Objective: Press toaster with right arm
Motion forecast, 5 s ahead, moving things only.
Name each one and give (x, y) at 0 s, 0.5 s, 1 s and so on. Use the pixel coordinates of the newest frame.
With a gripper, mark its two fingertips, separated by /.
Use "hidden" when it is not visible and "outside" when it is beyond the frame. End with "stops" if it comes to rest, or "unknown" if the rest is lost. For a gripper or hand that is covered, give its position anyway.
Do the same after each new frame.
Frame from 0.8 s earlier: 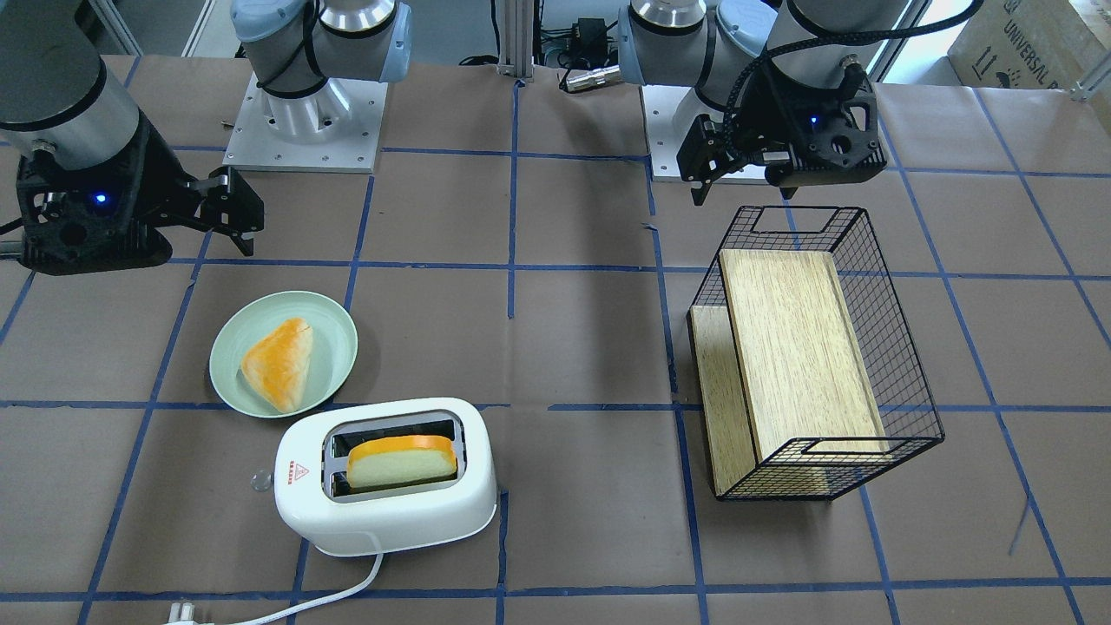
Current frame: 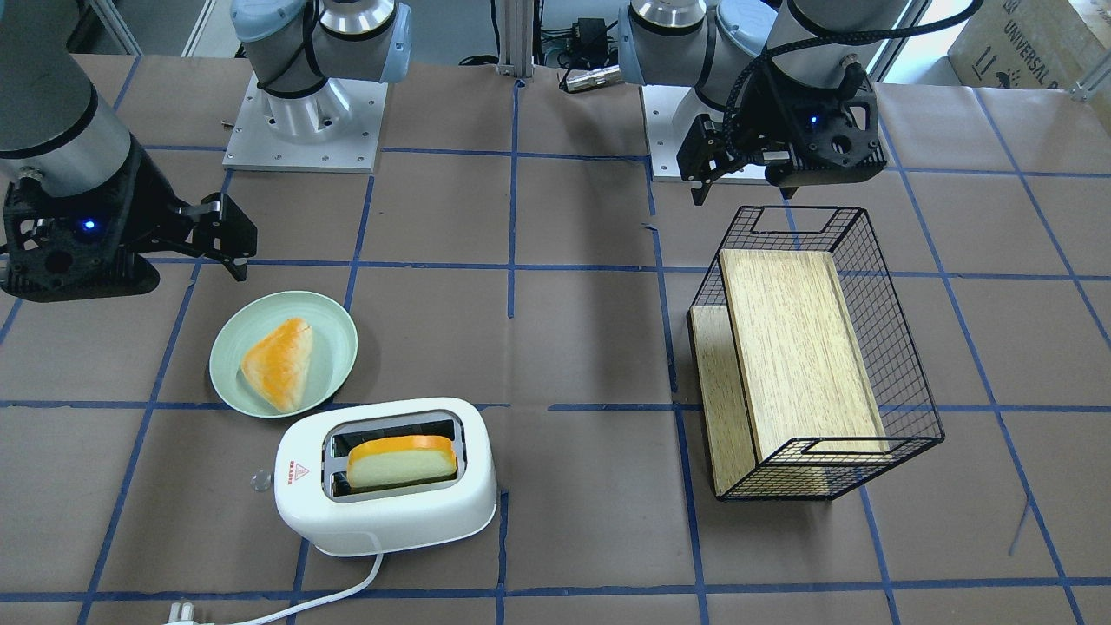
robot's right gripper: (242, 276)/(146, 285) (206, 345)/(156, 353) (165, 433)/(165, 433) (215, 479)/(215, 479) (240, 486)/(240, 486) (251, 485)/(251, 485) (259, 485)/(259, 485) (266, 488)/(266, 488) stops

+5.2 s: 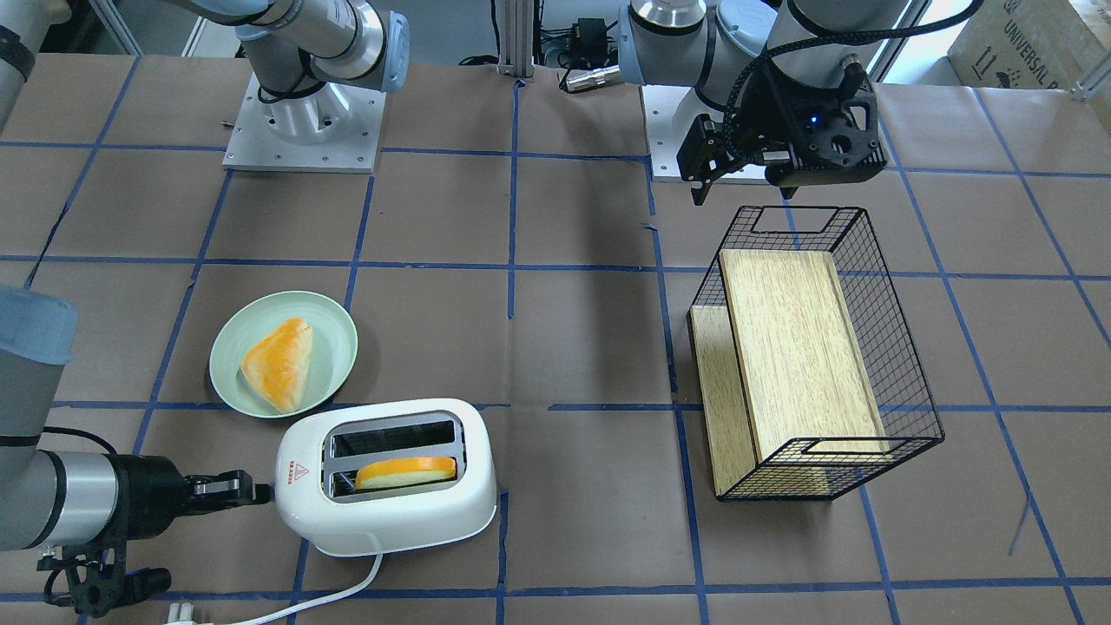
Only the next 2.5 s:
robot's right gripper: (268, 494)/(268, 494) (229, 489)/(190, 498) (211, 459)/(102, 481) (240, 317)/(135, 333) (258, 255)/(163, 265) (260, 240)/(166, 242)

